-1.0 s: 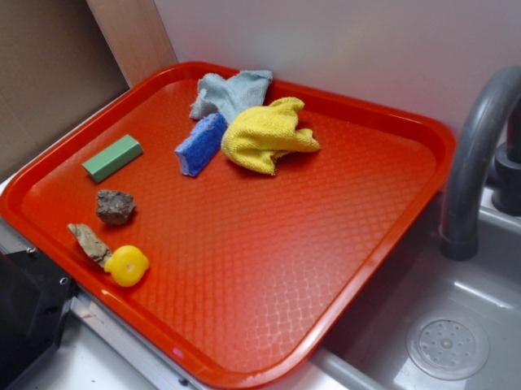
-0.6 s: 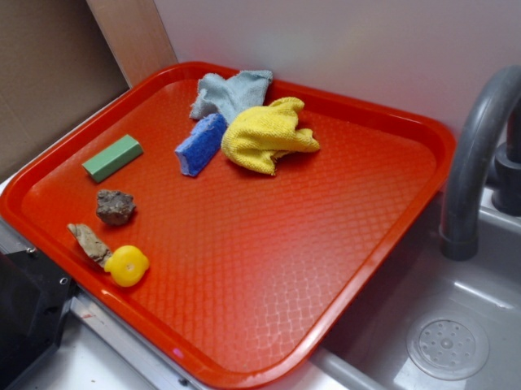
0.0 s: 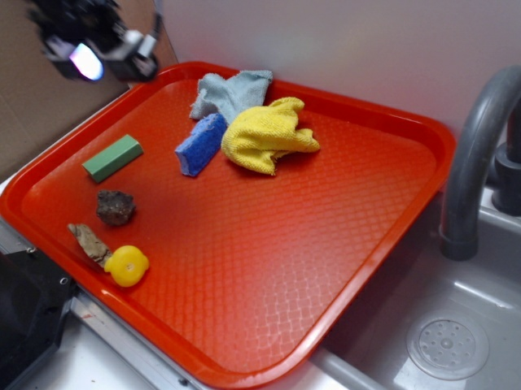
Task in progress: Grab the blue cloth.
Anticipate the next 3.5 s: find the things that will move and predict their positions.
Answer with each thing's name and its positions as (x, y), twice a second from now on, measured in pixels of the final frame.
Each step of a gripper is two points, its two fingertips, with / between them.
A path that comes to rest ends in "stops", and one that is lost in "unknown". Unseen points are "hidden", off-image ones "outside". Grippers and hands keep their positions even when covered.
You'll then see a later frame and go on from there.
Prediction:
light blue cloth: (230, 96) (230, 96) (230, 96) (232, 93) (233, 92) (218, 97) (164, 107) (140, 45)
blue sponge: (201, 145) (201, 145) (201, 145) (187, 153) (173, 162) (171, 165) (160, 184) (160, 184)
robot's right gripper: (89, 70)/(135, 70) (121, 81)/(163, 82) (141, 92)/(183, 91) (202, 108)/(241, 113) (227, 96)/(257, 99) (227, 101)/(246, 104) (177, 105)/(190, 105) (152, 37)/(164, 41)

